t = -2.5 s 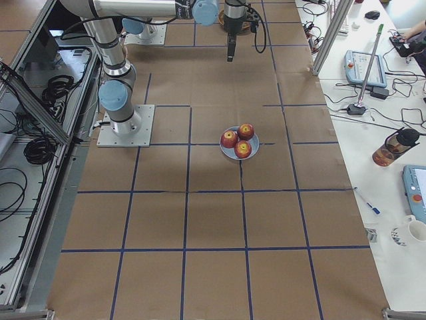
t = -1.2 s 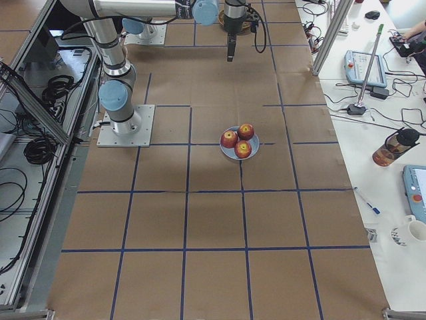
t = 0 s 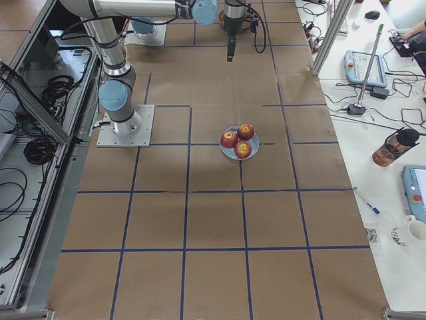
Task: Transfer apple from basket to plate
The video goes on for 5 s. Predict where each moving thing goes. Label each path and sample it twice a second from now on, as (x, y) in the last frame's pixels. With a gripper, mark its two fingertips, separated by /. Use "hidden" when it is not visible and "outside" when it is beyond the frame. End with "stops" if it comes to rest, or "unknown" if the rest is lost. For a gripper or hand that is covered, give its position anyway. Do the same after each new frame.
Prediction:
robot's left gripper: outside/(234, 6) (243, 3)/(240, 11) (241, 11)/(238, 18) (239, 16)/(236, 23) (238, 18)/(235, 24) (238, 19)/(236, 23) (239, 14)/(238, 18) (235, 30)/(236, 35) (232, 56)/(234, 62) (231, 66)/(233, 72) (233, 68)/(235, 74)

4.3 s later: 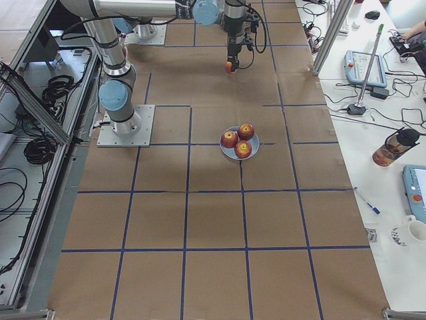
robot's left gripper: (232, 65)/(234, 71) (232, 67)/(234, 73) (233, 68)/(235, 74) (232, 65)/(235, 75) (233, 51)/(237, 61) (229, 21)/(231, 31) outside/(220, 1) outside stops
robot's right gripper: (231, 48)/(230, 61) (231, 48)/(230, 61) (231, 48)/(230, 61) (231, 48)/(230, 61) (231, 48)/(230, 61) (231, 48)/(231, 61) (233, 48)/(232, 61) (239, 46)/(238, 57) (239, 54)/(239, 64) (236, 64)/(236, 74) (234, 68)/(234, 77)

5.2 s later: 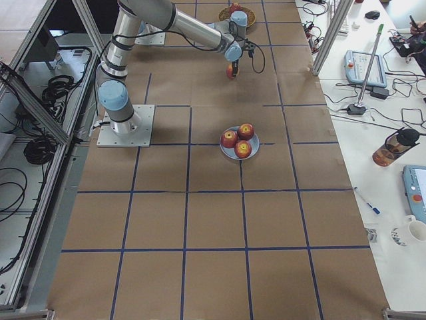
red-yellow apple: (232, 71) (238, 81) (244, 92) (245, 107) (241, 125) (240, 133) stops
robot's right gripper: (234, 69)/(234, 76) (236, 65)/(236, 72) (246, 75)/(246, 83) (247, 114)/(248, 123) (239, 127)/(240, 136) (241, 130)/(243, 139) (243, 126)/(245, 141) (252, 104)/(257, 120) (244, 63)/(249, 77) (233, 47)/(235, 60) (230, 50)/(232, 63)

